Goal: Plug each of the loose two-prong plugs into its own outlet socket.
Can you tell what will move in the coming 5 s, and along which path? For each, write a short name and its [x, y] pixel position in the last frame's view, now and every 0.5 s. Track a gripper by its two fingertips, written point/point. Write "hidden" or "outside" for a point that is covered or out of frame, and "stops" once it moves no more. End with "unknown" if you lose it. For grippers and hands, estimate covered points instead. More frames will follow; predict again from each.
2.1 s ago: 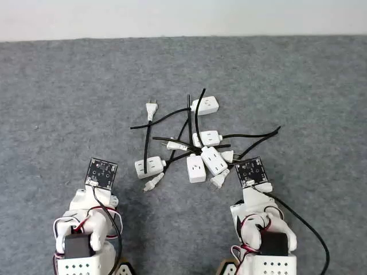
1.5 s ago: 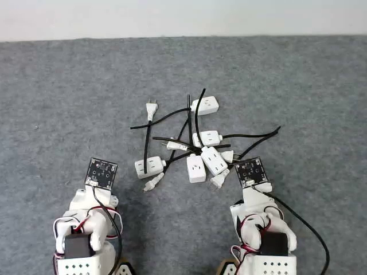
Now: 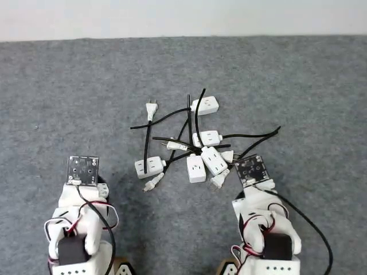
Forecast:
white outlet socket: [150, 167] [150, 167] [150, 167] [150, 166] [150, 163] [147, 163] [135, 158] [127, 170] [128, 179] [127, 184] [128, 184]
white two-prong plug: [151, 110] [151, 110] [151, 110] [151, 110] [152, 112] [151, 115] [141, 122] [136, 125] stops
white two-prong plug: [175, 146] [175, 146] [175, 146] [175, 146] [175, 146] [176, 143] [176, 133] stops
left gripper: [92, 184]/[100, 183] [107, 174]/[119, 178] [121, 164]/[139, 173] [139, 157]/[150, 172] [145, 155]/[154, 171] [143, 156]/[152, 171] [127, 155]/[143, 162] [119, 170]/[135, 171] [120, 178]/[136, 180] [118, 182]/[137, 184] [118, 182]/[138, 185]
right gripper: [244, 192]/[250, 191] [248, 189]/[254, 188] [251, 186]/[259, 185] [252, 184]/[260, 184] [252, 184]/[260, 183] [252, 183]/[260, 182] [252, 183]/[260, 182] [252, 183]/[260, 182] [252, 183]/[260, 182] [250, 183]/[258, 183] [248, 184]/[256, 183]

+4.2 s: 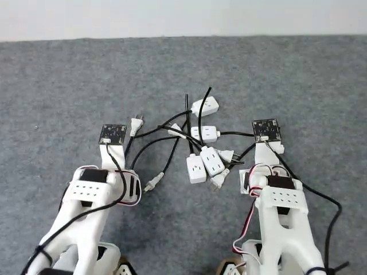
white outlet socket: [128, 182] [126, 184] [129, 184] [131, 184] [135, 185] [140, 189] stops
left gripper: [120, 181]/[136, 183] [116, 182]/[138, 185] [119, 182]/[139, 185] [122, 182]/[140, 185] [126, 183]/[143, 186] [131, 185]/[149, 191] [121, 181]/[141, 184] [108, 177]/[129, 176] [101, 176]/[121, 172] [97, 174]/[117, 169] [95, 173]/[113, 167]
right gripper: [252, 183]/[260, 182] [248, 184]/[256, 183] [248, 184]/[256, 183] [248, 184]/[256, 183] [248, 184]/[256, 183] [248, 184]/[256, 183] [237, 178]/[246, 176] [189, 172]/[201, 170] [161, 171]/[177, 170] [156, 171]/[172, 171] [157, 172]/[171, 172]

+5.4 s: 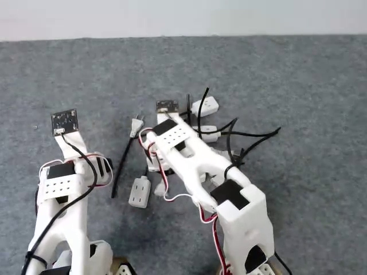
white two-prong plug: [162, 187] [191, 193] [222, 203] [249, 214] stops
right gripper: [162, 174]/[167, 174] [185, 178]/[191, 177] [229, 184]/[239, 183] [279, 191]/[296, 192] [264, 199]/[280, 198] [246, 207]/[263, 204] [242, 210]/[258, 207] stops

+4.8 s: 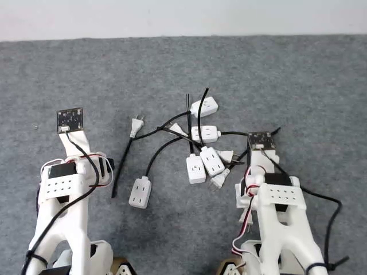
white two-prong plug: [247, 215] [247, 215] [246, 216] [249, 211] [241, 200] [208, 192] [176, 183] [163, 180] [160, 182] [157, 183] [152, 182]
left gripper: [95, 170]/[114, 165] [95, 170]/[114, 165] [95, 170]/[114, 165] [96, 170]/[114, 165] [99, 171]/[117, 169] [104, 172]/[120, 177] [110, 174]/[123, 184] [116, 182]/[129, 195] [119, 188]/[133, 201] [103, 182]/[119, 189] [81, 174]/[101, 174]
right gripper: [241, 209]/[257, 207] [240, 210]/[255, 208] [240, 211]/[252, 209] [243, 207]/[253, 205] [236, 198]/[245, 195] [204, 192]/[212, 187] [172, 186]/[179, 179] [159, 184]/[166, 177] [157, 186]/[164, 179] [154, 186]/[161, 179] [148, 185]/[156, 178]

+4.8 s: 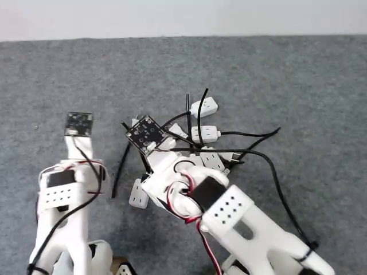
white two-prong plug: [156, 182] [146, 181] [141, 187] [142, 190] [140, 189] [139, 189] [136, 188] [129, 187] hidden hidden hidden
left gripper: [86, 175]/[106, 176] [75, 173]/[93, 171] [75, 173]/[93, 171] [75, 173]/[93, 171] [75, 173]/[94, 171] [75, 172]/[94, 171] [72, 173]/[91, 169] [67, 173]/[85, 168] [68, 173]/[86, 167] [70, 172]/[89, 167] [78, 170]/[97, 167]
right gripper: [153, 186]/[160, 179] [142, 184]/[150, 178] [138, 190]/[145, 183] [138, 193]/[146, 186] [137, 193]/[144, 186] [135, 192]/[144, 186] [131, 192]/[141, 187] [124, 190]/[135, 187] [170, 188]/[180, 187] [248, 184]/[258, 185] [326, 199]/[334, 206]

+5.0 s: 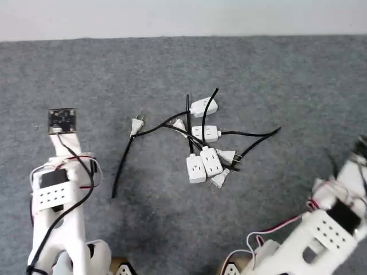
white outlet socket: [211, 162] [211, 162] [211, 162] [211, 162] [211, 162] [211, 162] [211, 161] [207, 156] [193, 158] [160, 193] [159, 198]
white outlet socket: [196, 169] [196, 169] [196, 169] [196, 169] [196, 169] [196, 169] [194, 170] [190, 170] stops
left gripper: [78, 170]/[97, 167] [89, 170]/[108, 165] [93, 170]/[113, 164] stops
right gripper: [326, 199]/[334, 206] [349, 215]/[355, 222] [359, 221]/[365, 230] [326, 200]/[338, 208] [265, 179]/[281, 180] [211, 169]/[229, 161] [202, 166]/[220, 157] [200, 161]/[215, 152] [186, 162]/[201, 154] [153, 198]/[167, 188] [152, 203]/[166, 192]

